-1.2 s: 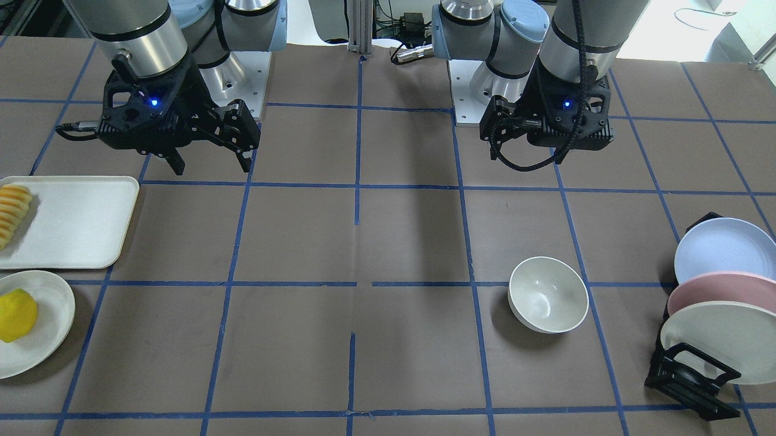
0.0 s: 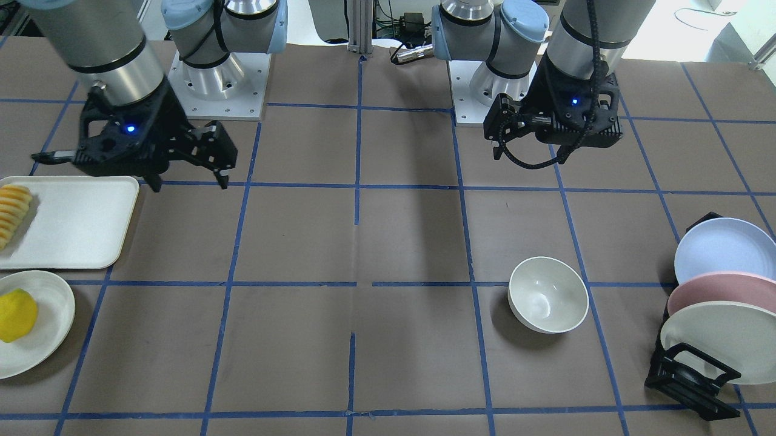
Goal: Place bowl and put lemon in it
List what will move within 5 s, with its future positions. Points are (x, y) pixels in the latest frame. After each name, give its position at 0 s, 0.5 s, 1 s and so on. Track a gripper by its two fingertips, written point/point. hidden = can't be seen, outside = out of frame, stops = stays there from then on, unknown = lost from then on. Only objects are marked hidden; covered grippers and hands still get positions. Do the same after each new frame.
white bowl: (548, 294) (548, 294) (548, 294) (548, 294) (549, 302) (545, 311) (482, 304) (419, 297) (375, 290) (367, 285) (361, 281)
yellow lemon: (15, 315) (15, 315) (15, 315) (15, 315) (11, 314) (9, 310) (31, 261) (54, 212) (92, 185) (163, 201) (238, 222)
robot's left gripper: (563, 162)/(505, 159) (612, 211)/(558, 212) (629, 267)/(581, 271) (610, 297)/(567, 299) (591, 305)/(561, 306) (578, 312)/(578, 312) (541, 316)/(541, 316) (430, 294)/(430, 294) (399, 283)/(399, 283) (397, 275)/(385, 277) (472, 279)/(425, 285)
robot's right gripper: (153, 191)/(88, 194) outside outside (10, 283)/outside (29, 302)/outside (14, 299)/outside (3, 218)/outside (68, 168)/(29, 170) (186, 173)/(149, 171) (215, 180)/(178, 177) (263, 218)/(228, 217)

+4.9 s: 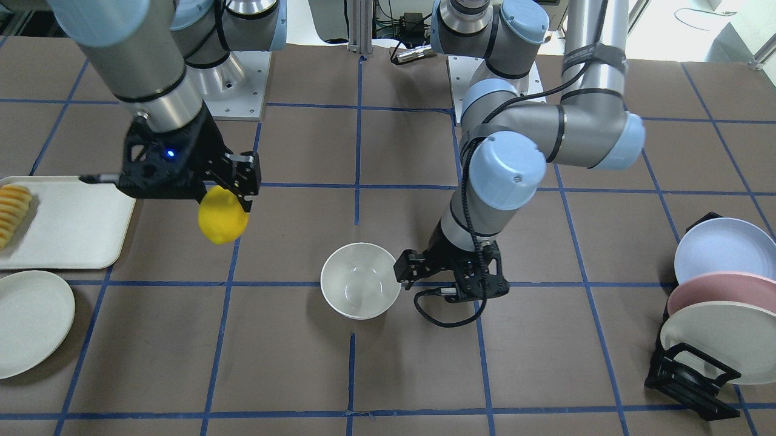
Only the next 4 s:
yellow lemon: (223, 214) (333, 273) (358, 287) stops
robot's left gripper: (456, 279)/(411, 285) (571, 255)/(515, 259) (580, 186)/(521, 187) (563, 167)/(506, 164) (562, 160)/(505, 158) (564, 159)/(508, 158) (567, 163)/(511, 164) stops
robot's right gripper: (250, 210)/(214, 209) (347, 266)/(316, 265) (376, 279)/(348, 278) (374, 286)/(346, 285) (379, 280)/(332, 278) (305, 203)/(247, 197) (221, 152)/(158, 144) (215, 146)/(150, 140) (216, 145)/(152, 139)

